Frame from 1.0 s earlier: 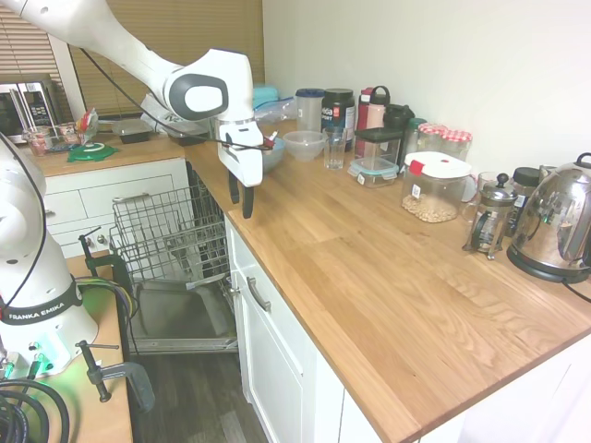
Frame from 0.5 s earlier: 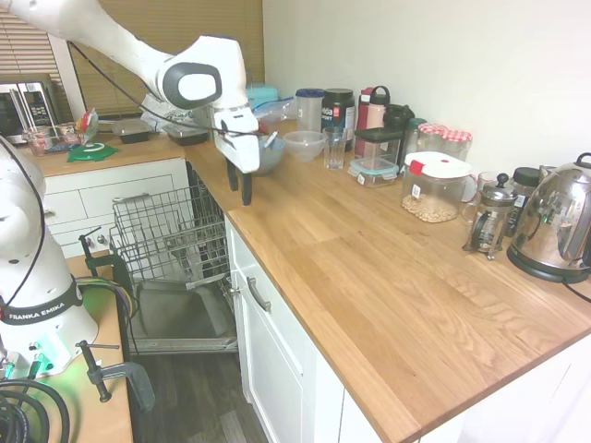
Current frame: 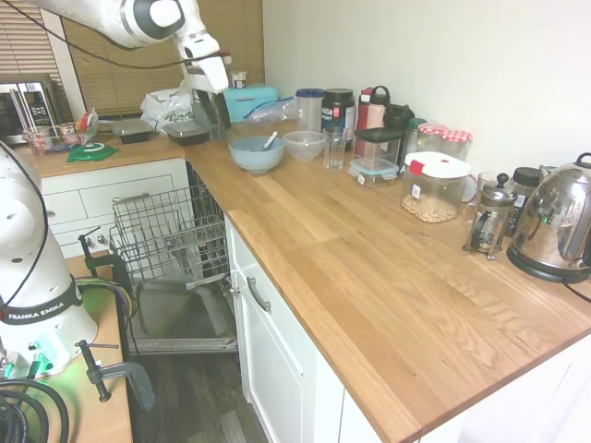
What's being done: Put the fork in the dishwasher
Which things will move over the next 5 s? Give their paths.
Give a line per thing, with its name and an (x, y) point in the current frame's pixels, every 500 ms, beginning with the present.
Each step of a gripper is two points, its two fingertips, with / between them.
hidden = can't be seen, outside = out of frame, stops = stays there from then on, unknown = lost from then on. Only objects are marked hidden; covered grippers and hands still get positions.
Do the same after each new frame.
silver metal fork: (265, 147) (265, 147) (265, 147) (265, 147) (265, 147) (265, 147) (254, 136) (235, 115) (194, 146) (183, 209) (172, 239)
gripper: (230, 127)/(219, 122) (232, 116)/(219, 115) (260, 135)/(247, 133) (267, 142)/(253, 139) (269, 143)/(260, 140) (271, 152)/(268, 151) (268, 143)/(267, 143) (253, 106)/(252, 106) (200, 139)/(199, 139) (191, 207)/(191, 207) (177, 235)/(176, 235)

